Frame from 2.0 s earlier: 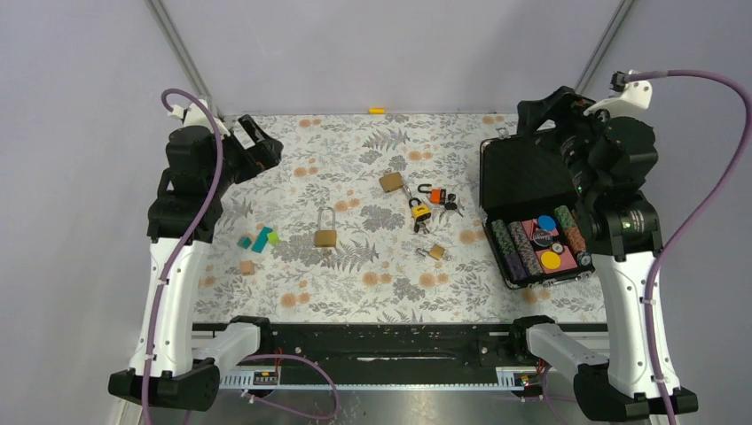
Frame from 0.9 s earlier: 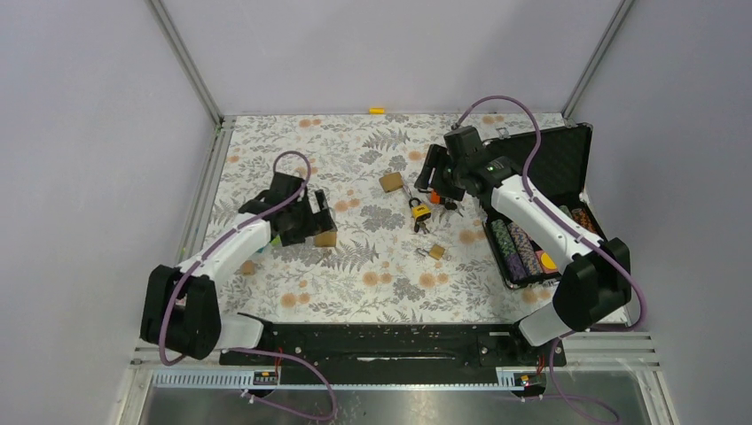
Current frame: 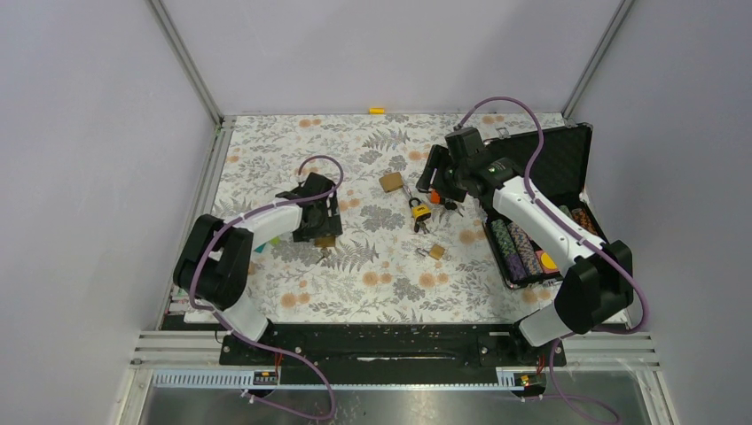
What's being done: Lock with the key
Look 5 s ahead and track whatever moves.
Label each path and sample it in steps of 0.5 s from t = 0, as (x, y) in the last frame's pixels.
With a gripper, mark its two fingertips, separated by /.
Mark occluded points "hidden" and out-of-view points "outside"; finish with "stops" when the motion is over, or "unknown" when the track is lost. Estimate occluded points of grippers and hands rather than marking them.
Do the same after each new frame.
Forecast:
long-shackle brass padlock: (325, 232) (323, 235) (333, 204) (358, 193) (365, 193) (368, 189) (369, 186) (377, 158) (375, 129) (374, 120) (373, 117)
small silver key: (323, 255) (321, 257) (330, 224) (340, 221) (345, 225) (344, 225) (345, 223) (351, 190) hidden hidden hidden
robot's left gripper: (310, 239)/(336, 235) (314, 240)/(333, 239) (326, 209)/(345, 209) (348, 199)/(362, 206) (355, 199)/(363, 211) (357, 196)/(364, 209) (359, 193)/(365, 206) (356, 154)/(368, 181) (361, 121)/(373, 147) (369, 129)/(372, 140) (364, 119)/(366, 133)
robot's right gripper: (418, 185)/(439, 193) (417, 184)/(439, 192) (401, 178)/(423, 185) (381, 173)/(396, 170) (381, 171)/(387, 159) (385, 175)/(386, 168) (385, 162)/(385, 162) (397, 135)/(397, 135) (404, 108)/(404, 108) (409, 98)/(409, 98) (410, 94)/(410, 94)

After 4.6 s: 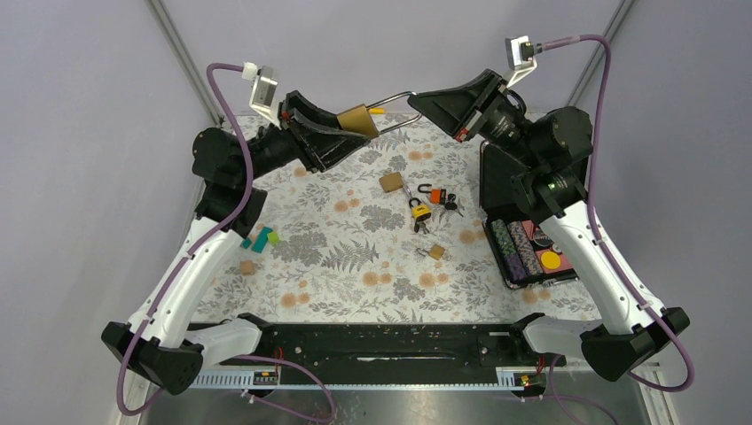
long-shackle brass padlock: (374, 117) (372, 117) (370, 117) (364, 126) (369, 139) (375, 137) (377, 132) (378, 124) (376, 123) (376, 142) (377, 168)
small silver key: hidden hidden (333, 154) (323, 155) (331, 162) (338, 159) (342, 154) (347, 147) (345, 147) (347, 168) (351, 196)
robot's left gripper: (367, 125)/(369, 135) (364, 120)/(365, 131) (364, 119)/(365, 123) (358, 131)/(358, 134) (363, 142)/(362, 144) (371, 141)/(371, 143) (376, 138)/(376, 138) (379, 129)/(379, 129) (380, 126)/(379, 126) (377, 145)/(377, 145) (364, 145)/(368, 147)
robot's right gripper: (410, 95)/(410, 95) (409, 94)/(409, 94) (405, 96)/(405, 96) (406, 126)/(410, 118) (403, 133)/(404, 130) (401, 130)/(401, 130) (399, 125)/(399, 125) (398, 118)/(398, 118) (396, 116)/(396, 116) (386, 119)/(386, 119) (384, 150)/(384, 150)

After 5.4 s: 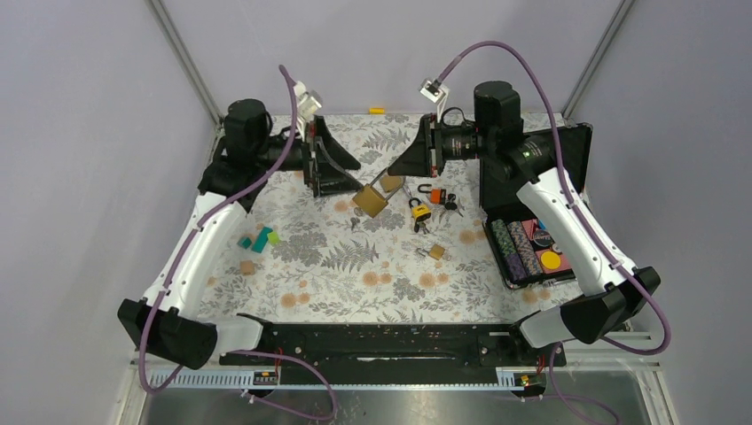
long-shackle brass padlock: (378, 191) (380, 216) (378, 214) (368, 181) (353, 124) (351, 112) (339, 109) (307, 109) (310, 191) (292, 211) (287, 225)
small silver key: (355, 221) (362, 243) (361, 244) (362, 213) (364, 160) (368, 156) (358, 151) (354, 166) (350, 179) (316, 209) (308, 221)
robot's left gripper: (362, 166)/(365, 186) (370, 207)/(373, 227) (380, 222)/(380, 224) (372, 187)/(374, 190) (360, 126)/(363, 128) (358, 113)/(360, 115) (348, 112)/(350, 114) (312, 106)/(315, 107) (313, 199)/(317, 196) (293, 214)/(297, 211) (285, 232)/(293, 224)
robot's right gripper: (388, 170)/(388, 170) (382, 194)/(382, 194) (380, 191)/(380, 191) (369, 171)/(384, 161) (358, 157)/(365, 149) (350, 150)/(351, 149) (351, 163)/(351, 163) (351, 176)/(351, 176) (349, 187)/(349, 187) (310, 207)/(311, 207) (297, 216)/(307, 215)

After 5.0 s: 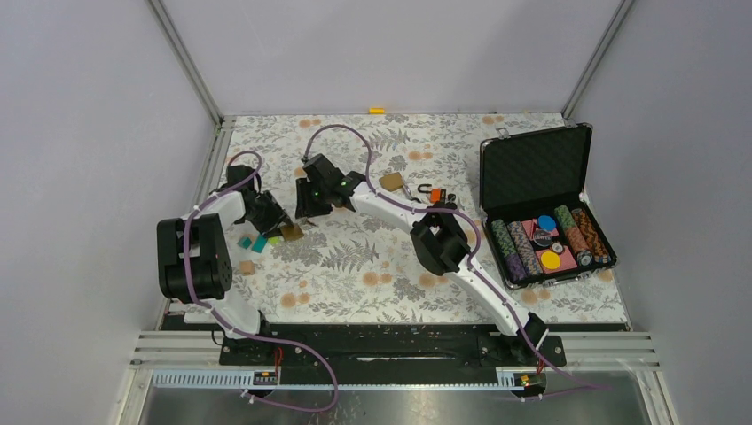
large brass padlock: (395, 187) (395, 187) (395, 187) (395, 187) (395, 186) (395, 179) (391, 167) (381, 194) (378, 207) (378, 210) (372, 198)
robot's left gripper: (284, 232)/(292, 224) (258, 217)/(283, 195) (273, 209)/(299, 191) (275, 207)/(301, 188) (274, 204)/(300, 185) (285, 193)/(311, 179) (320, 166)/(342, 173) (347, 159)/(361, 180) (368, 196)/(370, 216) (369, 211)/(369, 215) (370, 209)/(369, 213)
robot's right gripper: (297, 217)/(308, 216) (325, 198)/(344, 197) (407, 198)/(427, 196) (397, 181)/(413, 177) (410, 185)/(410, 185) (410, 174)/(411, 174) (401, 165)/(402, 164) (394, 193)/(395, 192) (392, 203)/(393, 202) stops

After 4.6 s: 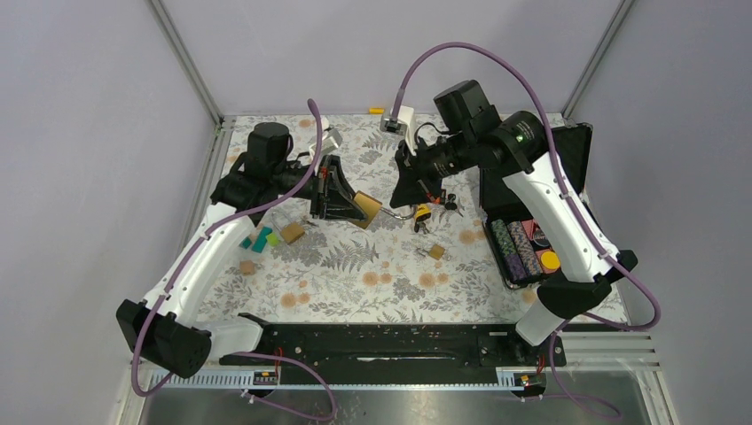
large brass padlock: (377, 210) (371, 193) (363, 174) (354, 156) (352, 151) (355, 153) (357, 158) (356, 163) (355, 164) (354, 161) (352, 157)
robot's left gripper: (369, 212)/(369, 216) (369, 199)/(370, 203) (355, 172)/(358, 176) (347, 149)/(350, 153) (348, 149)/(350, 153) (355, 153)/(355, 158) (350, 141)/(349, 164) (360, 152)/(355, 178) (356, 160)/(356, 175) (352, 155)/(352, 162) (352, 153)/(351, 158)
robot's right gripper: (391, 203)/(391, 203) (382, 204)/(389, 183) (378, 192)/(388, 166) (369, 179)/(381, 162) (384, 156)/(400, 140) (382, 152)/(383, 151) (383, 153)/(383, 153) (380, 160)/(380, 160) (379, 158)/(379, 158) (375, 156)/(375, 156) (374, 151)/(374, 151)

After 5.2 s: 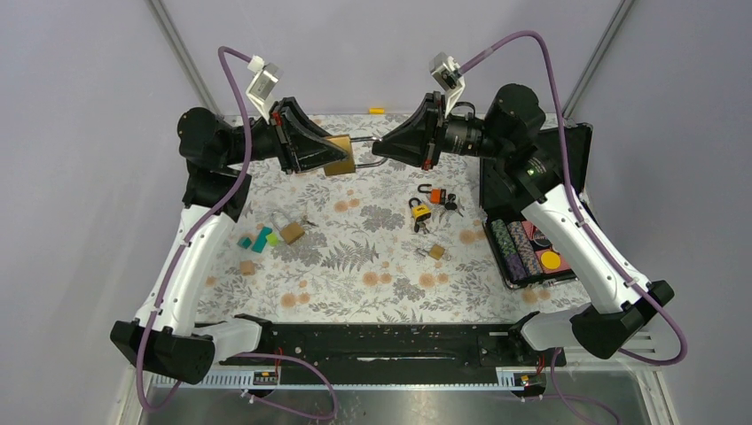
large brass padlock: (351, 154) (348, 146) (343, 135) (340, 126) (336, 115) (331, 105) (331, 107) (344, 135) (364, 177) (364, 175) (362, 170)
robot's left gripper: (351, 148)/(350, 153) (350, 142)/(350, 145) (347, 130)/(348, 133) (347, 120)/(348, 124) (346, 112)/(347, 116) (347, 94)/(348, 99) (350, 93)/(352, 97) (342, 130)/(355, 147) (339, 168)/(345, 196) (347, 181)/(347, 196) (350, 186)/(350, 187)
robot's right gripper: (372, 146)/(372, 146) (362, 137)/(362, 137) (354, 125)/(354, 124) (351, 116)/(351, 116) (347, 108)/(347, 107) (342, 93)/(342, 92) (340, 91)/(340, 90) (354, 136)/(354, 136) (372, 164)/(373, 163) (376, 158)/(376, 158) (375, 152)/(375, 151)

